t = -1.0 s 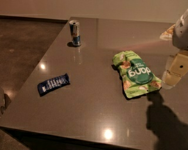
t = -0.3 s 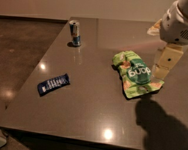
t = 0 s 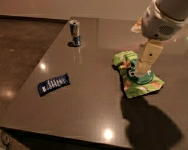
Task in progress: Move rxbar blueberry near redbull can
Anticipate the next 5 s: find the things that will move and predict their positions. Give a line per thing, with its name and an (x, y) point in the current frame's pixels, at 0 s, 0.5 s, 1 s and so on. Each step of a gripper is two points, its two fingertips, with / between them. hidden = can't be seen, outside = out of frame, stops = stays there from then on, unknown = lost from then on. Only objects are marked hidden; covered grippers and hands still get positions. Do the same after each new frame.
robot gripper: (139, 75)/(132, 30) (119, 74)/(112, 31) (103, 76)/(96, 36) (90, 81)/(84, 43) (79, 86)/(75, 49) (71, 90)/(67, 54) (67, 90)/(64, 56) (67, 93)/(64, 60) (65, 93)/(61, 62) (63, 88)/(61, 74) (63, 85)/(62, 78)

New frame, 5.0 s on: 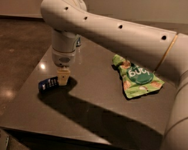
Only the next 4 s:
dark blue rxbar blueberry bar: (54, 83) (55, 82) (56, 81) (61, 73) (66, 66) (71, 59) (76, 53) (80, 51) (83, 49)
robot gripper: (63, 85)/(62, 78) (63, 84)/(63, 77) (64, 83)/(63, 76) (69, 73)/(69, 67) (74, 66)/(73, 60) (78, 60)/(77, 54) (82, 54)/(82, 49) (85, 51)/(85, 46) (88, 50)/(87, 44)

